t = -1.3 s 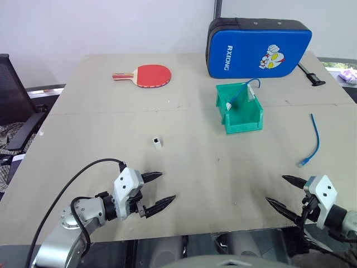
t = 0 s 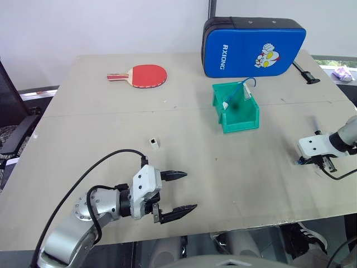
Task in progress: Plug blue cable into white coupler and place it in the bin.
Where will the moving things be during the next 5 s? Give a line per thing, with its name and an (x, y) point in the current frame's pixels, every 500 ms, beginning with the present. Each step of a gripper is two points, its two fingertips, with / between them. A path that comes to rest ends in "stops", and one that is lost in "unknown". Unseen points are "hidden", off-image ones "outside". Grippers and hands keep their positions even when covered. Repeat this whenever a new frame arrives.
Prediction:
blue network cable: (313, 141) (288, 146) (258, 151) (243, 149) (239, 139) (239, 129) (237, 132) (235, 136) (245, 134) stops
left gripper: (187, 174)/(197, 205) (195, 165)/(205, 192) (205, 153)/(215, 177) (214, 147)/(222, 164) (215, 145)/(218, 152) (215, 143)/(216, 145) (215, 145)/(216, 147) (215, 147)/(216, 149) (184, 129)/(191, 135) (153, 129)/(165, 137) (156, 135)/(164, 142)
right gripper: (301, 156)/(297, 163) (287, 156)/(282, 171) (273, 157)/(266, 181) (266, 155)/(254, 176) (242, 147)/(232, 157) (225, 141)/(218, 143) (220, 140)/(215, 143) (215, 140)/(212, 142) (222, 139)/(219, 141) stops

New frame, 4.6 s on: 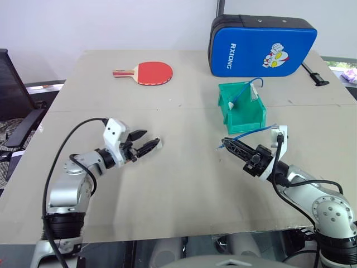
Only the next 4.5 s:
blue network cable: (246, 134) (246, 135) (237, 124) (225, 115) (212, 116) (218, 110) (250, 96) stops
small white coupler: (158, 142) (159, 141) (184, 146) (202, 155) (202, 158) (207, 150) (220, 128) (226, 123) (232, 118) (235, 116)
left gripper: (148, 131)/(160, 139) (158, 136)/(165, 143) (186, 143)/(191, 150) (204, 152)/(208, 160) (203, 154)/(207, 162) (197, 151)/(203, 161) (184, 141)/(194, 157) (178, 141)/(190, 156) (172, 142)/(186, 156) (158, 151)/(172, 165)
right gripper: (224, 138)/(221, 140) (225, 140)/(222, 142) (213, 136)/(210, 140) (200, 142)/(199, 147) (198, 147)/(198, 152) (205, 139)/(204, 144) (224, 115)/(222, 119) (249, 114)/(241, 124) (274, 112)/(260, 129) (289, 129)/(273, 151)

